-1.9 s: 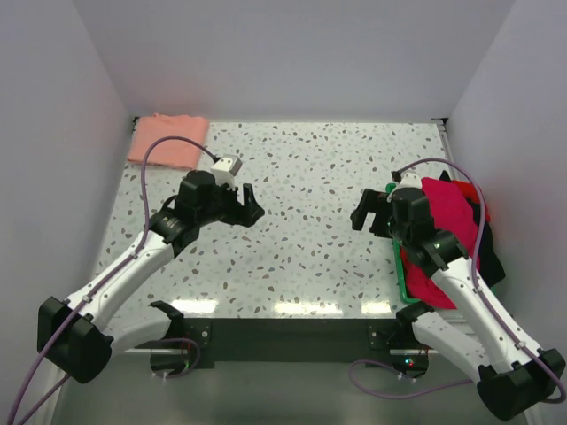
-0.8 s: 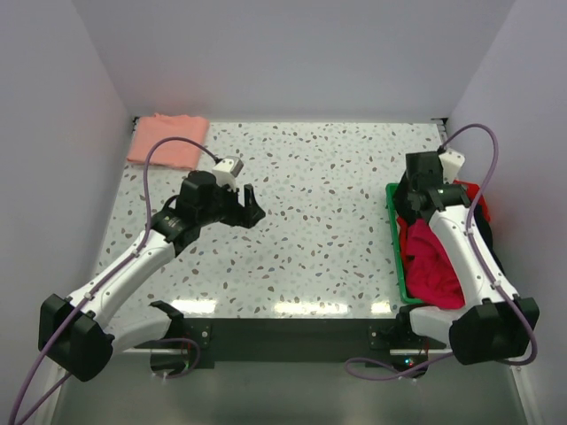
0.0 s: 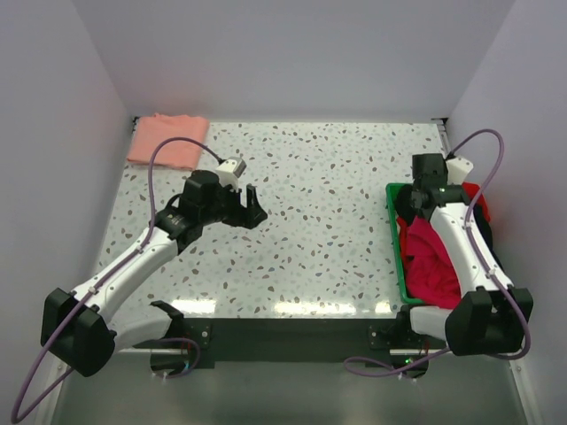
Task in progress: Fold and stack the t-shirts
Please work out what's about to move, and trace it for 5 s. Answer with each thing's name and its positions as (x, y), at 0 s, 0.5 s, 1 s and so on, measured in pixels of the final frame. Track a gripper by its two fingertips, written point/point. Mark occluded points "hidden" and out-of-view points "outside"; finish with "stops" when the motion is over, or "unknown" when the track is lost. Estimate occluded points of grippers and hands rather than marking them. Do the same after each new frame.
crimson t-shirt: (440, 241) (426, 230) (313, 210) (287, 207) (297, 218) (299, 220) (299, 220) (300, 218) (305, 202) (293, 165) (276, 190)
robot's left gripper: (246, 209)/(266, 215) (246, 209)/(266, 214) (228, 197)/(250, 200) (209, 196)/(230, 193) (220, 217)/(239, 212) (233, 223)/(249, 217) (242, 233)/(256, 227) (251, 235)/(256, 234) (247, 201)/(247, 201) (201, 158)/(201, 158) (175, 157)/(175, 157)
robot's right gripper: (431, 207)/(431, 207) (407, 157)/(407, 157) (274, 127)/(274, 127) (329, 137)/(329, 137) (316, 184)/(333, 186) (308, 197)/(325, 199) (309, 201)/(324, 204) (316, 198)/(316, 198) (346, 151)/(346, 151) (395, 116)/(395, 116) (412, 132)/(412, 132)

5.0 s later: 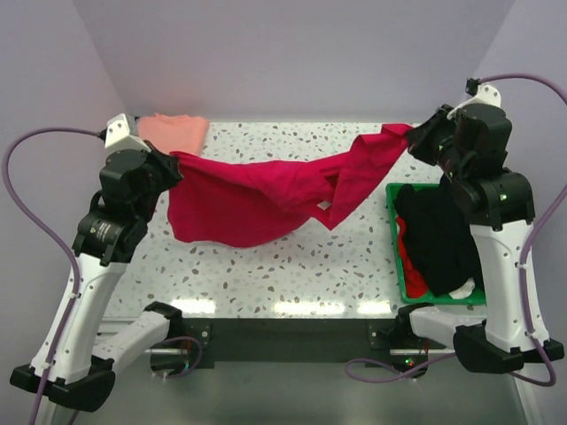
crimson t-shirt: (276, 190) (259, 178) (226, 191) (245, 188) (273, 190) (281, 190) (277, 192) (262, 195) stops
robot's left gripper: (175, 157)/(175, 157) (151, 114)/(151, 114) (80, 98)/(80, 98) (204, 115)/(214, 110) (227, 182)/(241, 175) (249, 219)/(264, 214) (234, 206)/(237, 205) (179, 203)/(184, 200) (209, 214)/(222, 206) (229, 246)/(245, 241) (234, 248)/(247, 244)
robot's right gripper: (412, 132)/(412, 132) (403, 159)/(403, 159) (381, 203)/(381, 203) (346, 192)/(353, 197) (341, 197)/(358, 201) (329, 213)/(345, 215) (329, 218)/(345, 219) (329, 219)/(345, 220) (329, 212)/(345, 214) stops

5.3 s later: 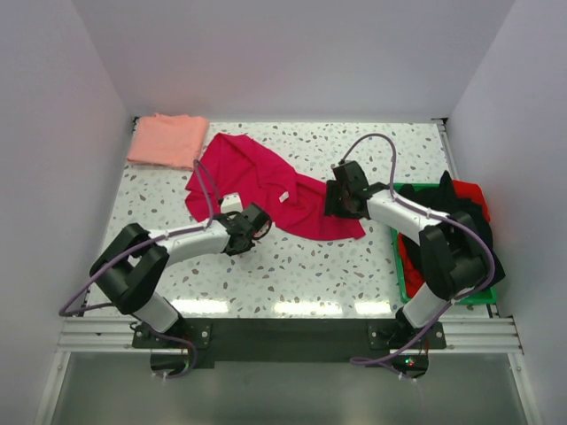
crimson t-shirt: (262, 195) (256, 203) (253, 205) (253, 204) (256, 195) (267, 181) (267, 182) (267, 183) (266, 184) (264, 180) (283, 181)
robot's left gripper: (236, 246)/(239, 245) (197, 232)/(197, 232) (193, 234)/(193, 234) (193, 236)/(193, 236) (191, 233)/(191, 233) (186, 223)/(186, 223) (185, 226)/(185, 226) (186, 227)/(186, 227) (187, 230)/(187, 230) (186, 230)/(186, 230) (167, 182)/(167, 182)
robot's right gripper: (327, 213)/(343, 214) (301, 230)/(317, 226) (255, 247)/(270, 236) (261, 239)/(262, 238) (310, 167)/(310, 167) (357, 155)/(371, 158) (300, 188)/(316, 186) (297, 195)/(313, 192) (298, 199)/(308, 197) (320, 189)/(320, 189) (390, 145)/(390, 145)

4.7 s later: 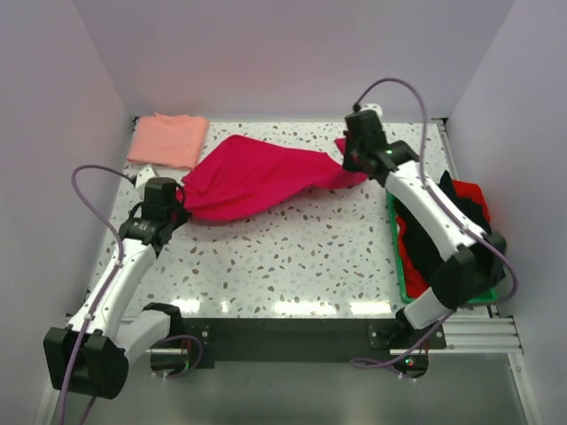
crimson t-shirt: (263, 176) (301, 186) (284, 225) (258, 144) (271, 147) (284, 174) (282, 192) (281, 198) stops
robot's left gripper: (181, 213)/(181, 213) (141, 159)/(141, 159) (127, 111)/(127, 111) (150, 48)/(150, 48) (144, 62)/(144, 62) (182, 208)/(182, 208) (165, 233)/(165, 233) (165, 235)/(165, 235) (165, 237)/(166, 236) (163, 250)/(171, 239) (163, 252)/(172, 238)
robot's right gripper: (351, 161)/(351, 161) (434, 133)/(434, 133) (428, 108)/(428, 108) (354, 42)/(354, 42) (386, 74)/(386, 74) (361, 234)/(365, 235) (358, 246)/(373, 253) (353, 260)/(368, 266) (344, 279)/(358, 283) (337, 281)/(356, 282) (342, 282)/(363, 284)

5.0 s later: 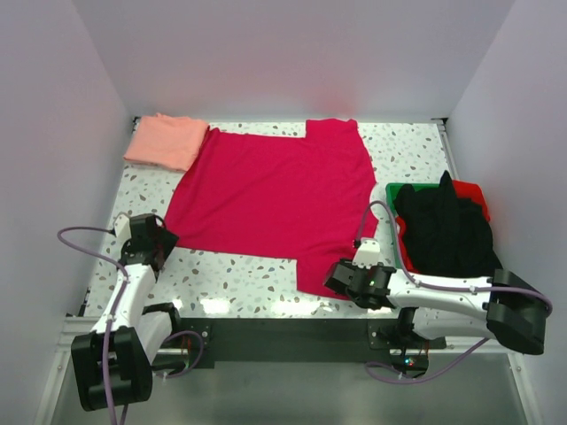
crimson t-shirt: (281, 199) (281, 199) (284, 202) (286, 203) (285, 208) (283, 206) (281, 198) (282, 189) stops
robot's left gripper: (163, 252)/(172, 238) (162, 252)/(172, 237) (165, 258)/(174, 246) (167, 253)/(172, 245) (164, 250)/(164, 250) (161, 239)/(161, 239) (168, 217)/(168, 217) (170, 198)/(170, 198) (176, 193)/(176, 193) (173, 190)/(180, 184) (170, 215)/(179, 203)
robot's right gripper: (343, 283)/(364, 285) (354, 280)/(354, 280) (357, 283)/(357, 283) (362, 278)/(362, 278) (360, 277)/(360, 277) (356, 262)/(356, 262) (348, 225)/(348, 225) (354, 200)/(354, 200) (364, 195)/(364, 195) stops

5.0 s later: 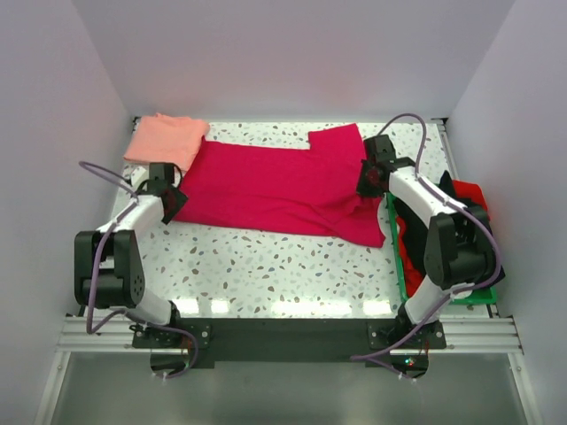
robot's left gripper: (170, 215)/(179, 204) (176, 225)/(181, 218) (179, 220)/(179, 220) stops
robot's right gripper: (362, 194)/(362, 194) (361, 193)/(361, 193) (358, 178)/(362, 179) (355, 188)/(372, 194) (347, 197)/(363, 203) (349, 182)/(354, 183) (346, 172)/(346, 172) (339, 166)/(348, 172) (344, 162)/(356, 172) (338, 188)/(350, 196) (334, 192)/(343, 198)

